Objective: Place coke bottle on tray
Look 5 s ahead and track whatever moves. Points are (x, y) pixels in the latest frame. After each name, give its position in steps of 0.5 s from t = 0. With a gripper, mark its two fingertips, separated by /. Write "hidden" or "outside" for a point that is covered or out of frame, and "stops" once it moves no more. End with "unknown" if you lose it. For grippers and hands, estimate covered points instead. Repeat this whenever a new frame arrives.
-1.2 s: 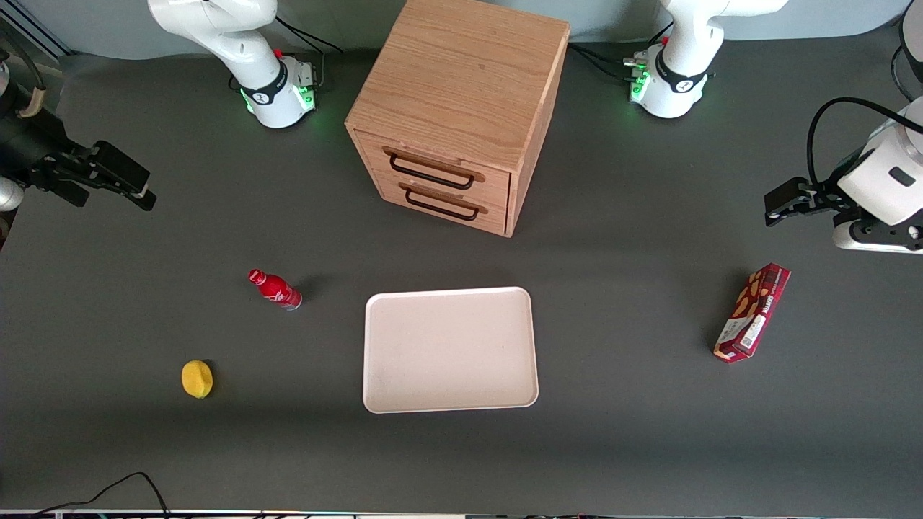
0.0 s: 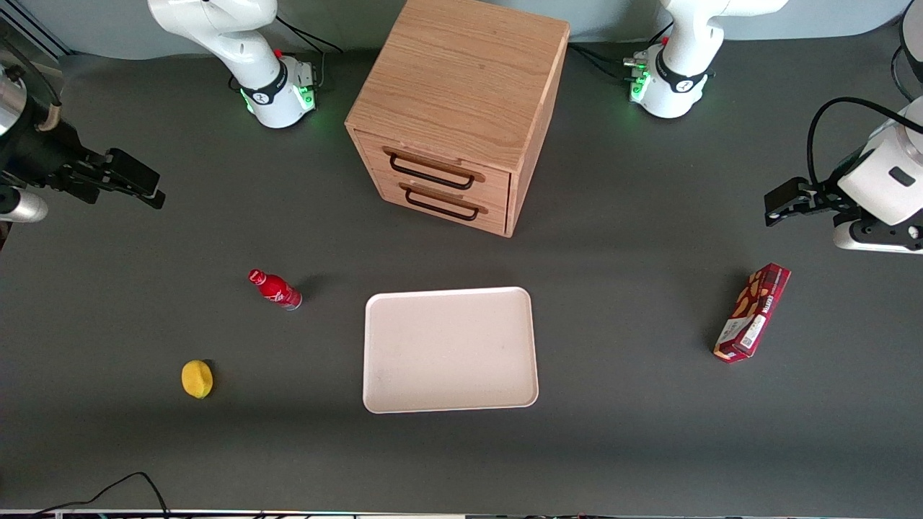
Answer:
red coke bottle: (277, 290) (277, 290) (277, 290) (277, 290) (277, 290) (278, 290) (274, 292) (245, 294) (295, 328) (347, 363) (374, 379)
gripper: (101, 199)/(161, 203) (128, 224)/(185, 229) (176, 271)/(226, 274) (214, 290)/(258, 292) (235, 286)/(276, 288) (247, 282)/(276, 283) (255, 284)/(269, 285) (212, 276)/(228, 276) (262, 292)/(279, 292) (320, 352)/(335, 353) (357, 370)/(371, 371)

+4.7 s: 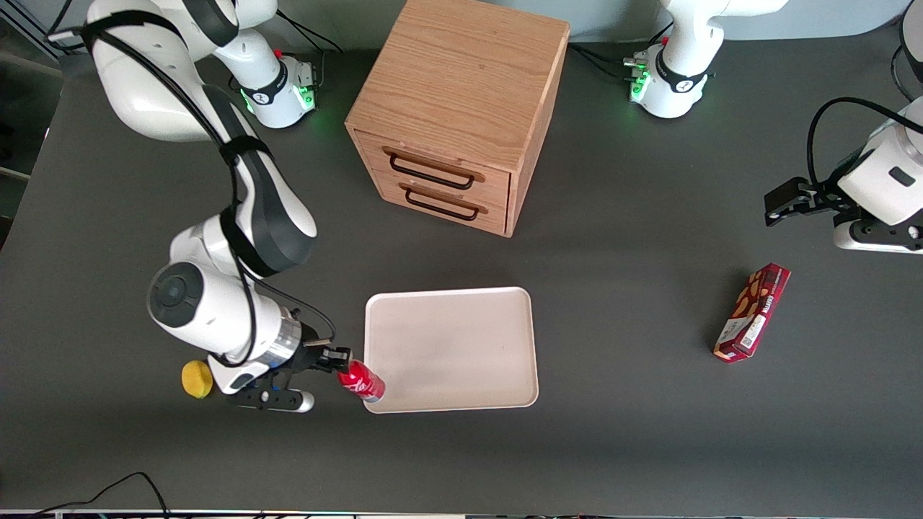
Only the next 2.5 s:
red coke bottle: (361, 379) (382, 379) (383, 379) (391, 383) stops
gripper: (335, 369)/(350, 369) (359, 369)/(373, 370) (358, 370)/(374, 371) (327, 376)/(373, 377) (221, 293)/(277, 294) (108, 202)/(169, 205)

